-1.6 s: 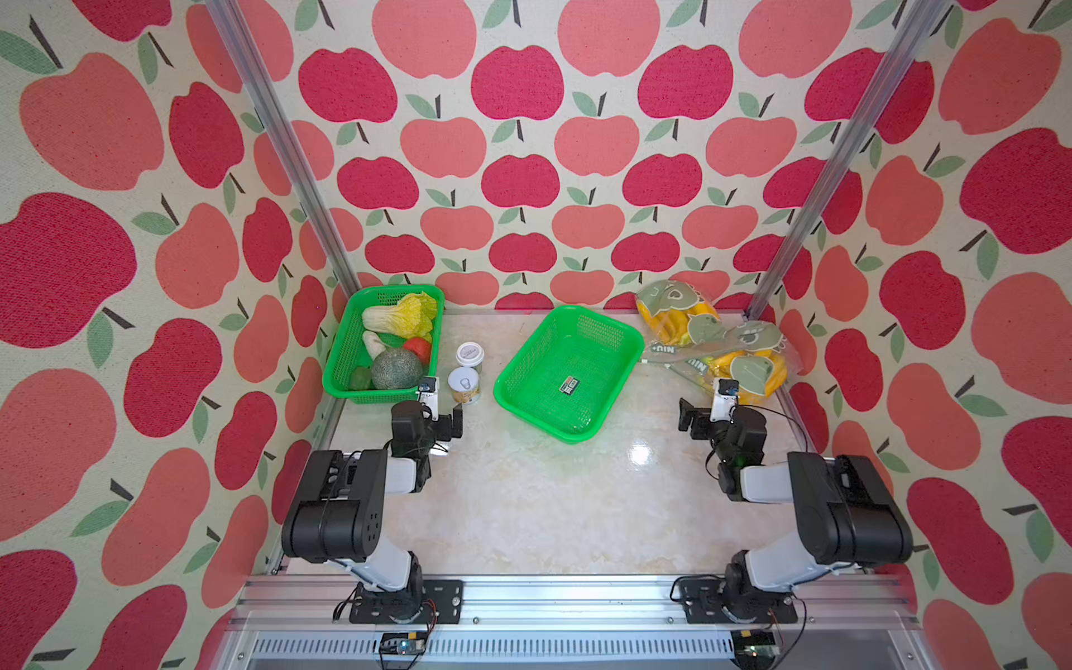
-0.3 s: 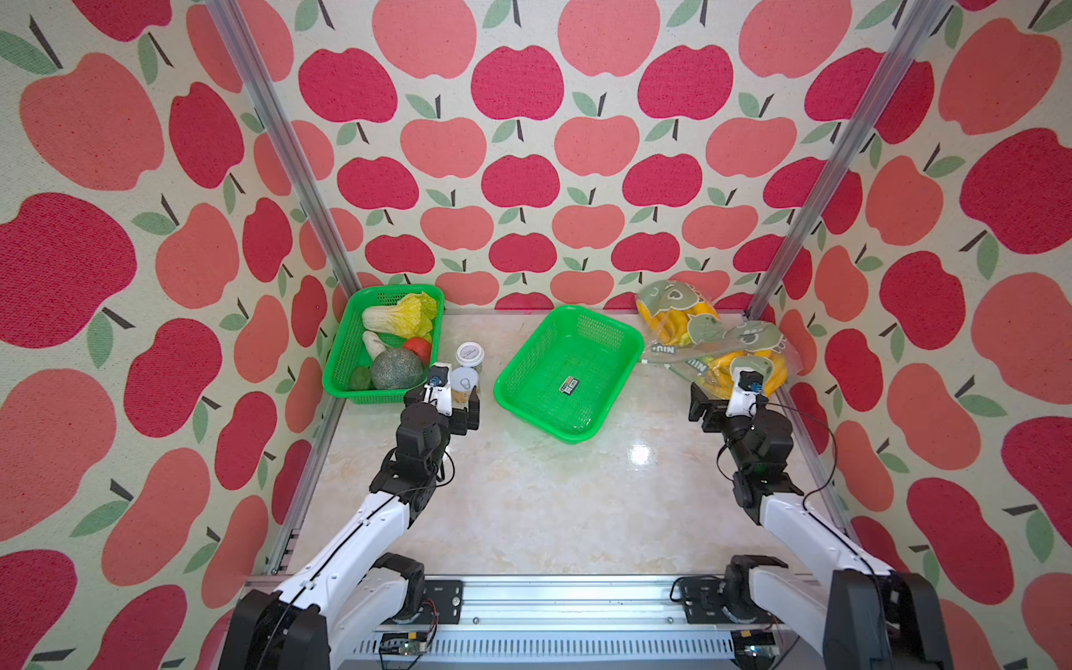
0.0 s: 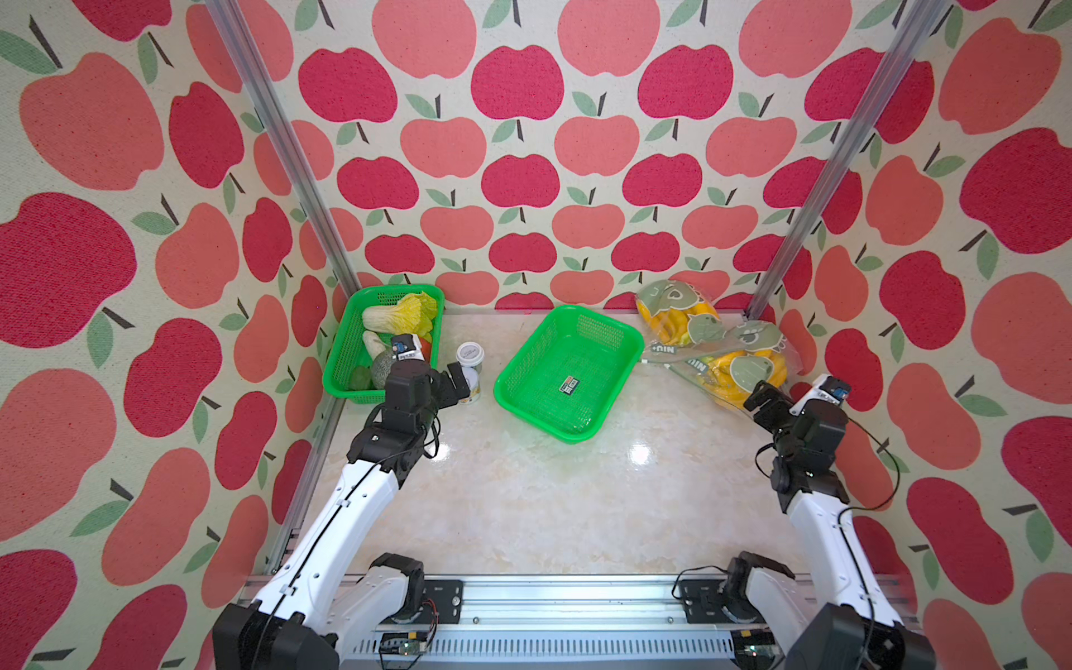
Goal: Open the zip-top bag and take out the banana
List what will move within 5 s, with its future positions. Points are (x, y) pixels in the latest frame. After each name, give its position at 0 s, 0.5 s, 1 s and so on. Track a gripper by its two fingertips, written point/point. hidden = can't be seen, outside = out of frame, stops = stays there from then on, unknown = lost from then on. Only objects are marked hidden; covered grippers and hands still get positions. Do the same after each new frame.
clear zip-top bag with green print: (732, 363) (731, 363) (730, 364) (726, 381) (714, 418) (713, 425) (701, 419) (681, 414) stops
yellow banana: (724, 367) (723, 367) (721, 367) (714, 379) (694, 414) (695, 421) (683, 418) (667, 420) stops
robot's left gripper: (417, 378)/(459, 366) (488, 401)/(529, 402) (541, 418)/(581, 430) (583, 404)/(621, 419) (630, 399)/(665, 417) (644, 426)/(670, 444) (640, 446)/(641, 447) (640, 462)/(640, 462) (649, 461)/(650, 462) (638, 478)/(644, 481) (627, 471)/(644, 481)
robot's right gripper: (759, 383)/(797, 408) (755, 389)/(770, 423) (736, 400)/(740, 411) (731, 412)/(732, 412) (712, 477)/(712, 478) (721, 489)/(721, 489) (724, 482)/(725, 483) (720, 452)/(734, 465) (689, 470)/(702, 493) (685, 455)/(690, 466) (695, 453)/(696, 454)

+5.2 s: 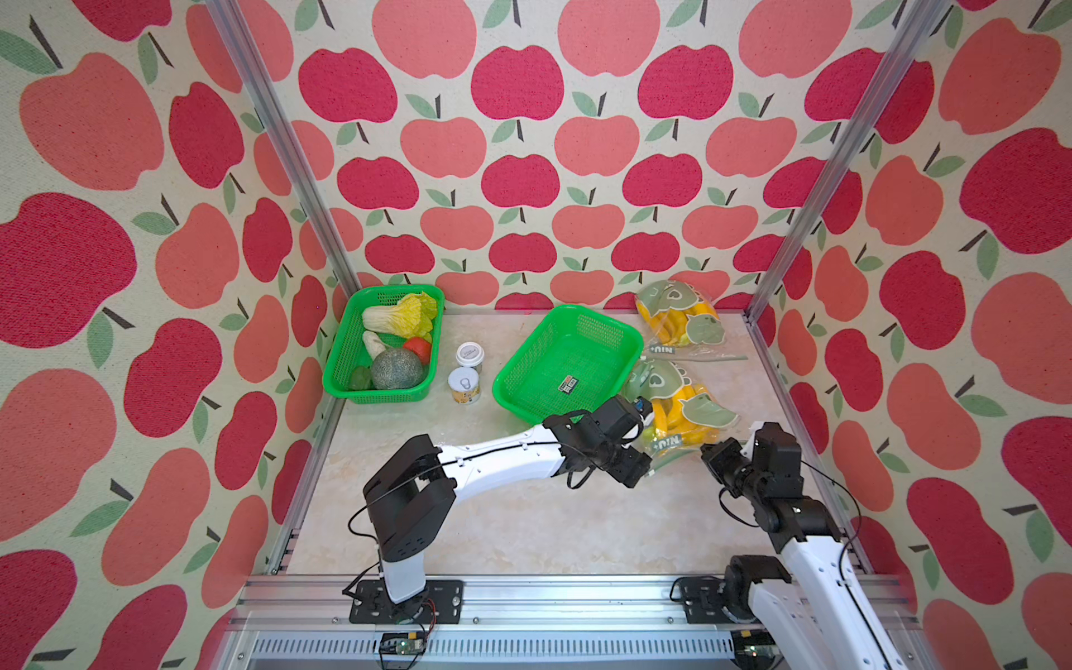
robot's left gripper: (619, 446)/(647, 470) (649, 449)/(664, 487) (653, 439)/(661, 460) (662, 448)/(664, 454) (666, 453)/(670, 463) (663, 444)/(673, 472) (676, 450)/(681, 468) (679, 455)/(682, 464) stops
robot's right gripper: (703, 447)/(704, 447) (712, 438)/(713, 439) (714, 444)/(715, 445) (709, 439)/(717, 448) (708, 451)/(709, 453) (721, 444)/(721, 445) (724, 436)/(725, 437) (733, 435)/(735, 436) (730, 434)/(731, 435) (729, 434)/(730, 435) (703, 440)/(711, 451)

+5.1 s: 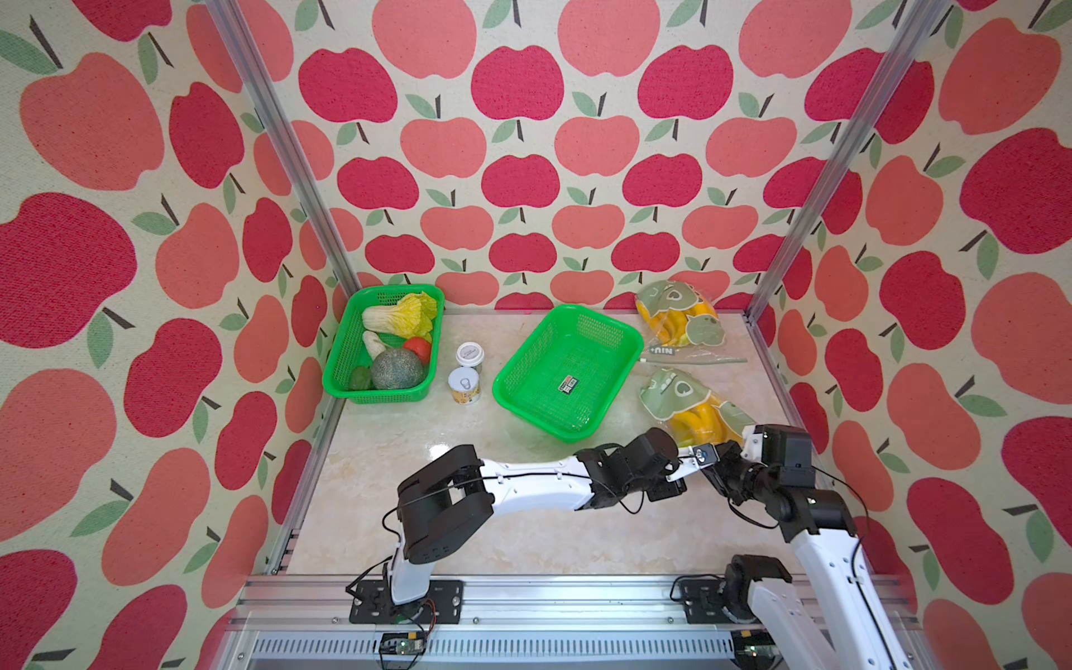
robot's left gripper: (684, 462)/(684, 463) (687, 462)/(687, 463) (688, 468)/(688, 469) (686, 473)/(686, 473) (683, 476)/(683, 476) (669, 470)/(669, 470) (645, 458)/(646, 458) (621, 442)/(621, 442) (611, 433)/(611, 433) stops
robot's right gripper: (692, 452)/(698, 463) (694, 457)/(697, 466) (694, 463)/(696, 471) (695, 468)/(696, 472) (697, 470)/(698, 474) (713, 468)/(715, 472) (731, 469)/(733, 473) (744, 470)/(745, 476) (744, 467)/(748, 480) (695, 440)/(712, 453) (661, 451)/(683, 454)

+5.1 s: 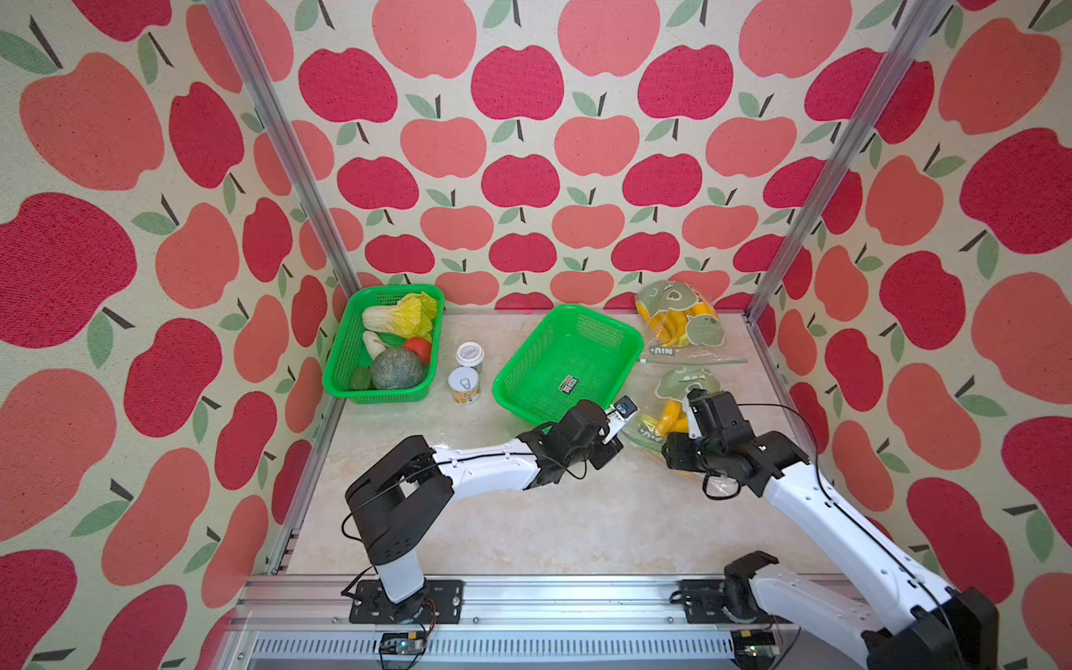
robot's left gripper: (617, 429)/(617, 429) (616, 431)/(616, 431) (616, 431)/(616, 431) (616, 431)/(616, 432) (618, 434)/(618, 434) (623, 424)/(639, 446) (621, 432)/(638, 457) (618, 434)/(635, 459) (618, 438)/(632, 455) (635, 441)/(649, 455) (634, 434)/(653, 452)
robot's right gripper: (662, 450)/(685, 452) (658, 450)/(683, 449) (652, 453)/(679, 450) (660, 447)/(680, 445) (662, 447)/(676, 445) (664, 451)/(669, 451) (648, 462)/(666, 461) (650, 462)/(664, 461) (652, 456)/(654, 455) (653, 442)/(654, 442) (653, 438)/(654, 437)

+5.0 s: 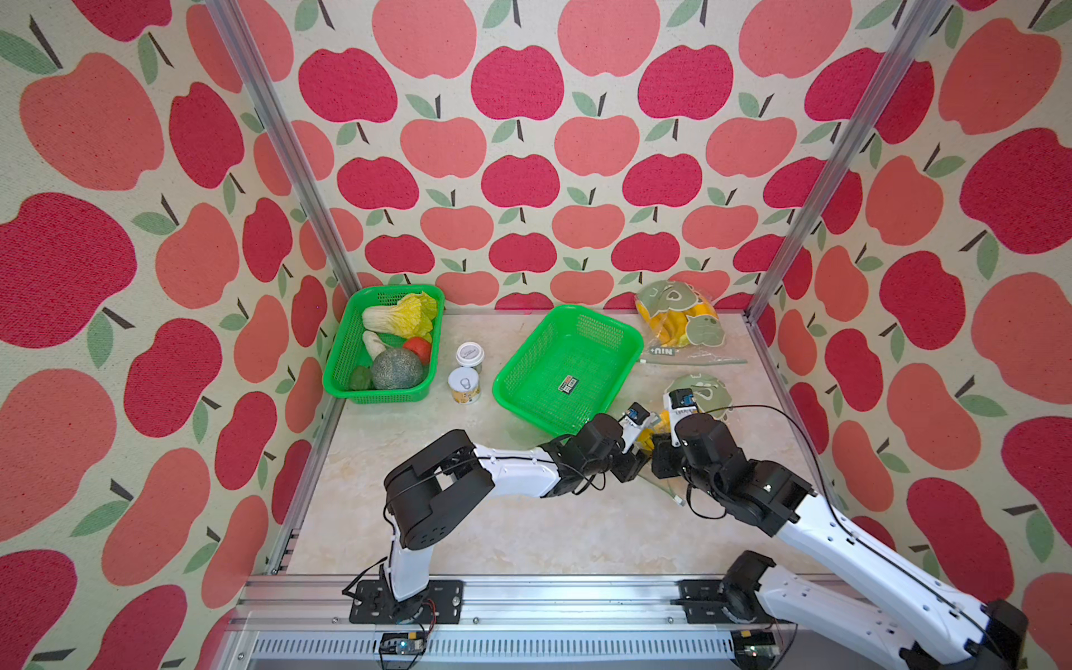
clear zip-top bag with green print: (688, 430) (692, 427) (692, 425) (692, 420) (693, 418) (689, 422) (677, 433) (668, 448) stops
yellow banana: (663, 420) (668, 405) (671, 401) (672, 397) (670, 395) (665, 400) (651, 412) (633, 435) stops
robot's left gripper: (634, 436)/(652, 453) (625, 414)/(656, 441) (636, 407)/(663, 435) (641, 399)/(663, 420) (650, 400)/(656, 405) (640, 415)/(643, 417) (623, 432)/(626, 434) (606, 459)/(610, 461) stops
robot's right gripper: (653, 438)/(654, 437) (658, 436)/(675, 437) (719, 426)/(738, 447) (709, 432)/(726, 453) (708, 438)/(725, 457) (713, 439)/(731, 458) (718, 437)/(735, 456) (716, 432)/(733, 451) (710, 402)/(736, 423) (694, 383)/(727, 403) (698, 401)/(707, 406)

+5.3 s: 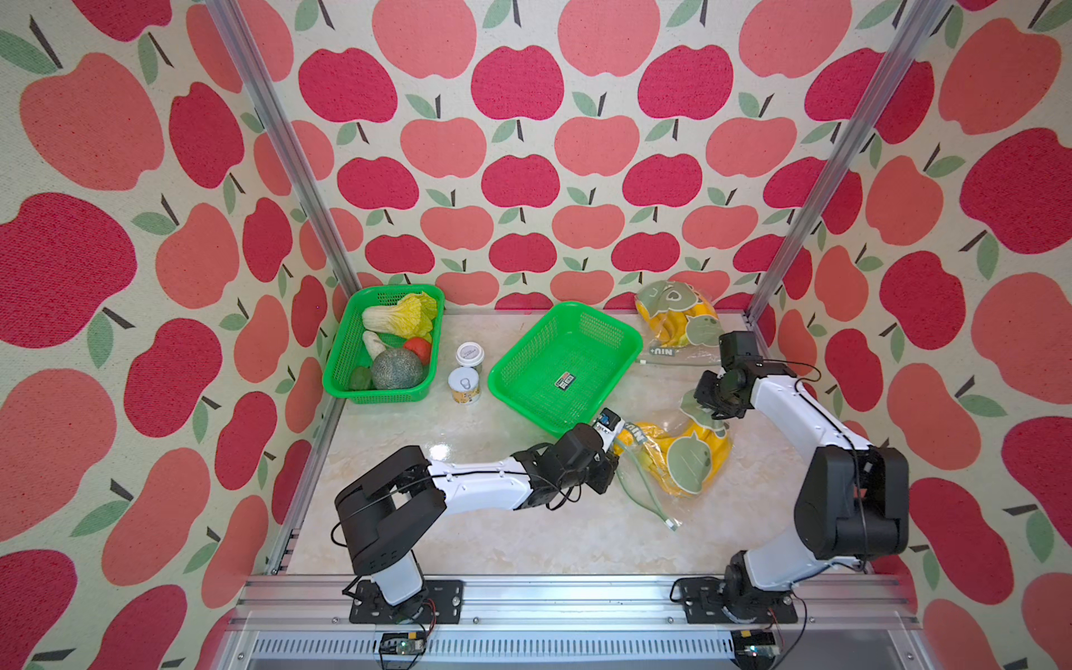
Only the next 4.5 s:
clear zip-top bag with green print: (675, 454) (683, 452) (692, 451) (688, 452) (685, 454) (684, 453) (685, 452) (688, 452) (693, 449) (698, 446)
yellow banana: (638, 435) (618, 427) (598, 419) (586, 333) (588, 353) stops
robot's left gripper: (614, 458)/(617, 459) (608, 459)/(610, 461) (569, 450)/(571, 451) (561, 358)/(563, 359) (561, 368)/(566, 368) (555, 358)/(566, 359) (551, 376)/(574, 385) (598, 464)/(618, 479) (631, 457)/(648, 471) (649, 437)/(674, 463)
robot's right gripper: (704, 398)/(712, 402) (724, 396)/(731, 401) (734, 399)/(742, 405) (732, 402)/(739, 408) (729, 404)/(737, 410) (728, 404)/(735, 410) (729, 393)/(751, 407) (732, 419)/(755, 436) (729, 430)/(751, 450) (723, 429)/(745, 449)

